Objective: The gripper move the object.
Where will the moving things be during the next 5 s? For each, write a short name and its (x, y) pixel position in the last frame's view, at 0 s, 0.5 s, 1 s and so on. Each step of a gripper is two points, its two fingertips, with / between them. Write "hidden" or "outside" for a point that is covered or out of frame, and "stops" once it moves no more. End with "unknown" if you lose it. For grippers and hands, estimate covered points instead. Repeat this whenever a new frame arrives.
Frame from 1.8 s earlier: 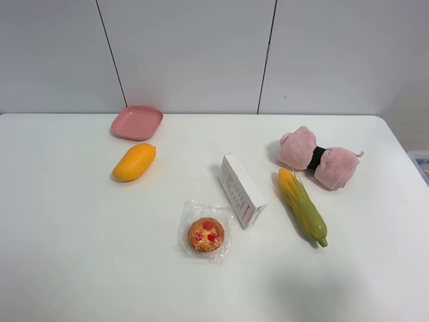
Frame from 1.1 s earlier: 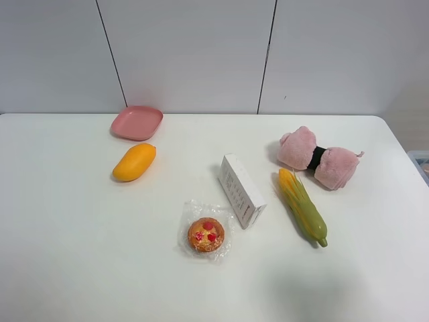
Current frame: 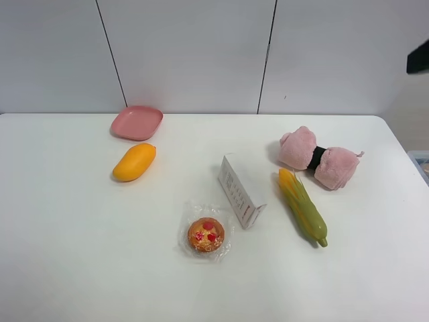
black robot gripper: (408, 68)/(428, 75) (353, 48)/(397, 54) (258, 85)/(304, 68) (188, 174)/(213, 149) (174, 222)/(187, 190) (186, 236)/(195, 202) (199, 251)/(205, 215) (200, 254)/(206, 217) (201, 258)/(206, 220) (206, 265)/(209, 225) (211, 262)/(212, 225)

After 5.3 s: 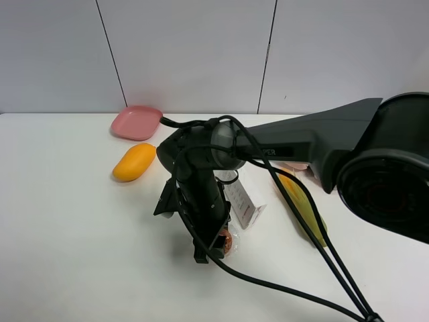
plastic-wrapped fruit tart: (214, 239) (206, 201) (242, 140) (309, 115) (350, 100) (352, 97) (347, 106) (332, 131) (329, 132) stops
black robot gripper: (214, 256)/(214, 224) (210, 219)/(211, 191) (237, 158)/(253, 136) (299, 130)/(324, 114) (338, 111)/(366, 100) (339, 106)/(366, 100) (335, 113)/(359, 110) (322, 137)/(344, 134) (316, 135)/(343, 137) (318, 122)/(354, 128) (345, 109)/(386, 111)

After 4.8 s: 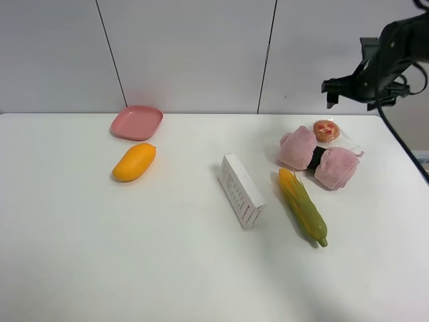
black robot gripper: (329, 108)/(369, 110) (369, 109)/(411, 112) outside outside outside outside outside outside outside outside outside

